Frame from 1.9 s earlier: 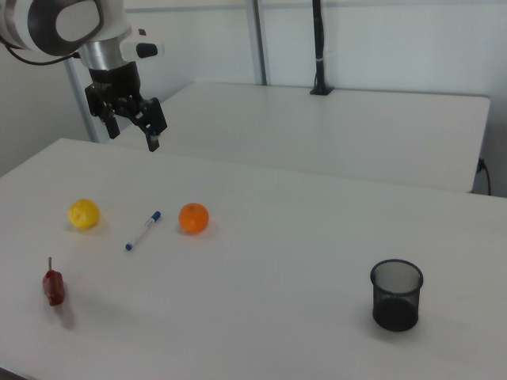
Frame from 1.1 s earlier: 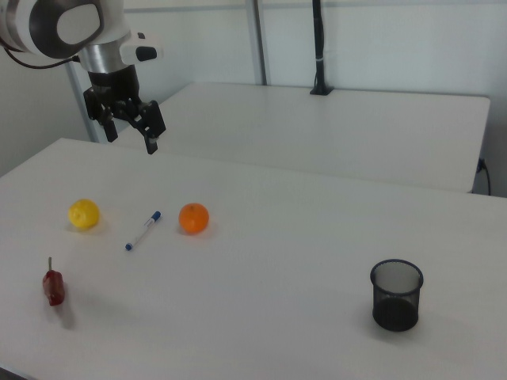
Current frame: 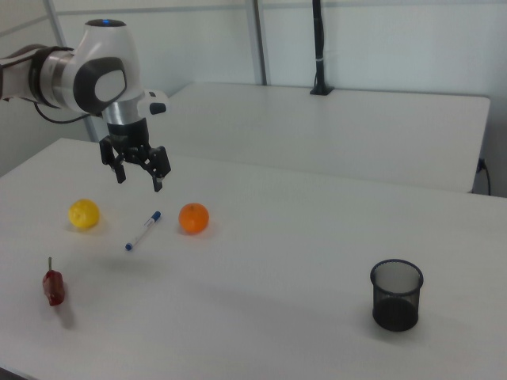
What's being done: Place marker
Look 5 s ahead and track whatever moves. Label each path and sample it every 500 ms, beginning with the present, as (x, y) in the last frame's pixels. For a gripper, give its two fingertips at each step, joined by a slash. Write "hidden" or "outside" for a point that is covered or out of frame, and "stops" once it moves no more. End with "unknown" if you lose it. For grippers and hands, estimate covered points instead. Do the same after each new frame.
blue and white marker: (143, 230) (143, 230) (143, 230) (143, 230) (143, 230) (141, 221) (138, 195) (135, 170) (136, 154) (157, 154) (226, 162)
gripper: (157, 189)/(123, 182) (159, 198)/(128, 191) (165, 211)/(138, 206) (167, 222)/(142, 217) (162, 224)/(144, 219) (156, 222)/(151, 221) (157, 199)/(153, 197) (154, 159)/(149, 158) (151, 144)/(146, 142) (172, 148)/(166, 146) (233, 143)/(227, 141)

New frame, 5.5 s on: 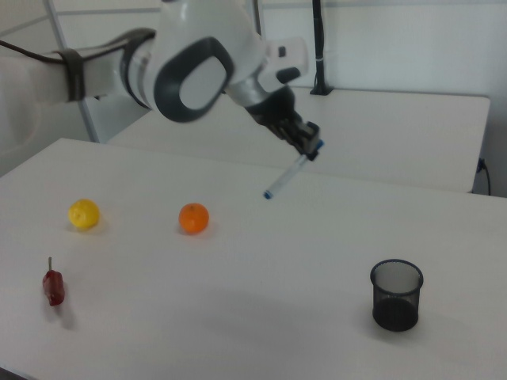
blue and white marker: (294, 169) (343, 196) (393, 222) (401, 239) (400, 254) (400, 270) (401, 285) stops
gripper: (316, 157)/(310, 155) (395, 178)/(389, 175) (419, 201)/(412, 198) (418, 226)/(412, 223) (420, 235)/(409, 229) (427, 240)/(393, 222) (433, 215)/(397, 197) (364, 175)/(333, 153) (249, 151)/(224, 127) (179, 136)/(152, 117) (164, 148)/(129, 138)

